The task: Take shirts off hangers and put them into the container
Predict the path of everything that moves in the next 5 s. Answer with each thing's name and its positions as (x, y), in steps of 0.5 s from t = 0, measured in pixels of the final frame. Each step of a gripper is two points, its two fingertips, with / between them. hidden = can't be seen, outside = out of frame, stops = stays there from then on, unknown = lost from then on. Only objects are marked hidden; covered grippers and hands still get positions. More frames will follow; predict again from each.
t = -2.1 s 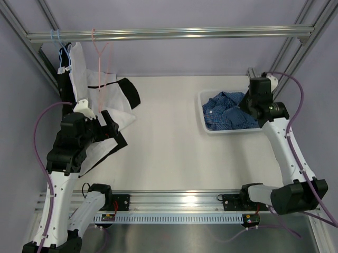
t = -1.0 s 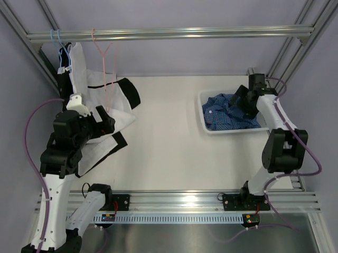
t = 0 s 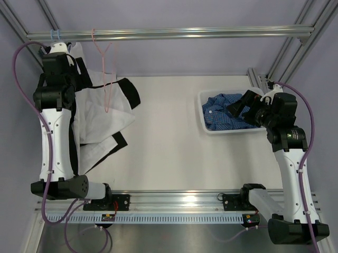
white shirt: (99, 113) (99, 113) (99, 112) (97, 106) (104, 116) (118, 122) (137, 123) (145, 124) (146, 124) stops
light blue wire hanger: (71, 69) (72, 67) (72, 66) (65, 63) (92, 87) (122, 101) (155, 107) (172, 105) (178, 104) (179, 103) (179, 108)
pink wire hanger: (107, 71) (107, 71) (107, 71) (108, 71) (114, 70) (115, 70) (111, 71) (112, 69) (108, 70) (115, 71) (114, 71)
robot's left gripper: (65, 85)/(85, 79) (79, 96)/(91, 93) (82, 90)/(82, 90) (74, 92)/(74, 92) (93, 118)/(93, 118) (122, 129)/(122, 129) (145, 137)/(145, 137) (159, 130)/(160, 130) (165, 129)/(165, 129) (166, 129)/(167, 129) (158, 119)/(171, 130)
robot's right gripper: (227, 107)/(242, 114) (227, 107)/(242, 114) (225, 108)/(240, 114) (224, 108)/(238, 114) (221, 108)/(234, 114) (219, 108)/(233, 115) (215, 107)/(230, 109) (192, 100)/(207, 94) (174, 91)/(187, 85) (177, 87)/(178, 87) (179, 97)/(179, 97)

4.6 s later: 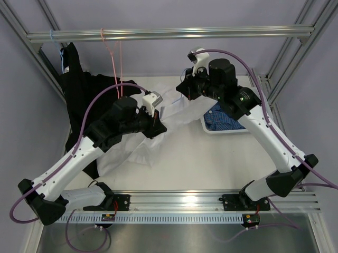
white shirt: (147, 123) (148, 126) (149, 129) (149, 129) (148, 126) (151, 128) (155, 130) (158, 133) (156, 137) stops
light blue wire hanger: (179, 103) (179, 108) (180, 113) (180, 113) (179, 107) (177, 105) (175, 104) (173, 106) (169, 117) (164, 121) (158, 125)
robot's left gripper: (166, 129)/(167, 129) (157, 116)/(170, 128) (162, 110)/(171, 118) (168, 115)/(168, 115) (145, 119)/(145, 119) (139, 129)/(140, 129) (142, 132)/(142, 132) (138, 142)/(150, 148) (128, 122)/(144, 131) (147, 131)/(149, 132) (142, 134)/(142, 134)
robot's right gripper: (178, 87)/(178, 87) (179, 97)/(179, 97) (180, 97)/(180, 97) (181, 96)/(181, 96) (183, 90)/(183, 90) (184, 84)/(184, 84) (183, 86)/(183, 86) (182, 81)/(182, 81) (171, 95)/(171, 95) (164, 98)/(164, 98) (157, 102)/(170, 94)

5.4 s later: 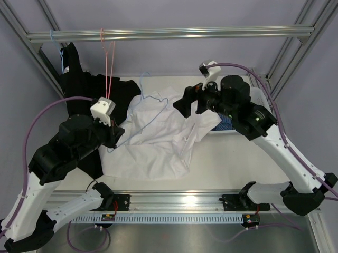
white shirt: (156, 137) (156, 137) (156, 137) (156, 137) (156, 137) (155, 137) (179, 126) (211, 113) (241, 101) (253, 112) (238, 135)
light blue wire hanger: (140, 113) (130, 75) (123, 63) (119, 69) (120, 71) (116, 71) (116, 71) (119, 71) (121, 71) (116, 71) (119, 71)
robot's left gripper: (124, 129)/(124, 129) (122, 86)/(122, 86) (116, 84)/(116, 84) (109, 93)/(122, 91) (90, 101)/(113, 98) (87, 113)/(111, 111) (86, 112)/(110, 110) (84, 109)/(108, 107) (84, 108)/(108, 106) (84, 108)/(109, 106) (89, 112)/(113, 111)
robot's right gripper: (174, 103)/(191, 94) (184, 117)/(201, 109) (189, 122)/(206, 115) (183, 128)/(200, 122) (173, 137)/(189, 133) (174, 141)/(182, 139) (187, 126)/(187, 126) (251, 58)/(251, 58) (266, 49)/(266, 49) (293, 45)/(293, 45) (245, 88)/(245, 88)

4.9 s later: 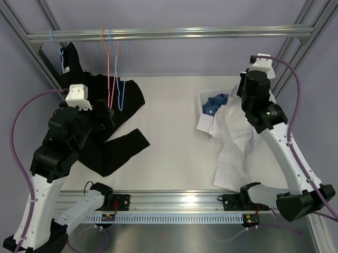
white shirt: (238, 134) (237, 141) (237, 138) (237, 136) (237, 136) (237, 129) (235, 125) (234, 126) (235, 125) (236, 124) (236, 122)
robot's left gripper: (89, 111)/(112, 110) (91, 116)/(114, 115) (93, 116)/(116, 115) (99, 114)/(121, 113) (102, 114)/(123, 113) (98, 116)/(120, 115) (94, 119)/(117, 119) (94, 120)/(117, 119) (97, 117)/(119, 116) stops
robot's right gripper: (247, 82)/(247, 82) (236, 112)/(236, 112) (230, 105)/(240, 113) (242, 108)/(258, 119) (232, 136)/(240, 142) (243, 100)/(243, 100) (222, 114)/(222, 114) (218, 109)/(229, 115) (234, 115)/(250, 125) (225, 138)/(239, 148) (229, 137)/(232, 139)

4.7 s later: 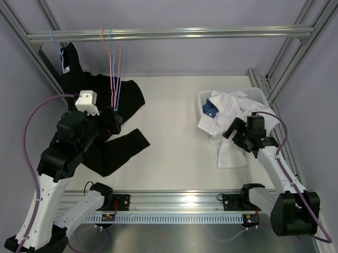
white shirt: (236, 123) (236, 121) (235, 119) (234, 119) (235, 119) (236, 118) (235, 117) (232, 114) stops
robot's right gripper: (224, 135)/(238, 144) (232, 135)/(232, 135) (236, 101)/(236, 101) (223, 119)/(224, 119) (226, 99)/(241, 108) (258, 121)/(271, 136) (258, 124)/(258, 124) (244, 110)/(244, 110) (236, 117)/(239, 120) (238, 100)/(252, 110) (215, 125)/(232, 130)

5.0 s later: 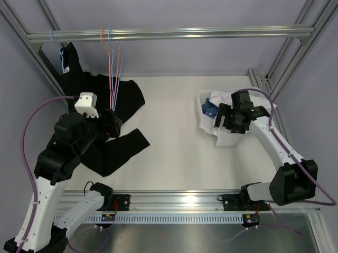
white shirt: (234, 114) (234, 111) (234, 110) (234, 111) (235, 110) (236, 110) (237, 109) stops
robot's left gripper: (99, 120)/(121, 121) (97, 122)/(119, 122) (95, 124)/(117, 124) stops
robot's right gripper: (215, 126)/(232, 131) (225, 122)/(226, 122) (228, 100)/(228, 100) (223, 113)/(226, 114) (210, 98)/(224, 99) (194, 120)/(206, 117) (201, 120)/(204, 119) (202, 117)/(205, 116) (200, 121)/(204, 120) (199, 121)/(206, 120) (204, 118)/(208, 117)

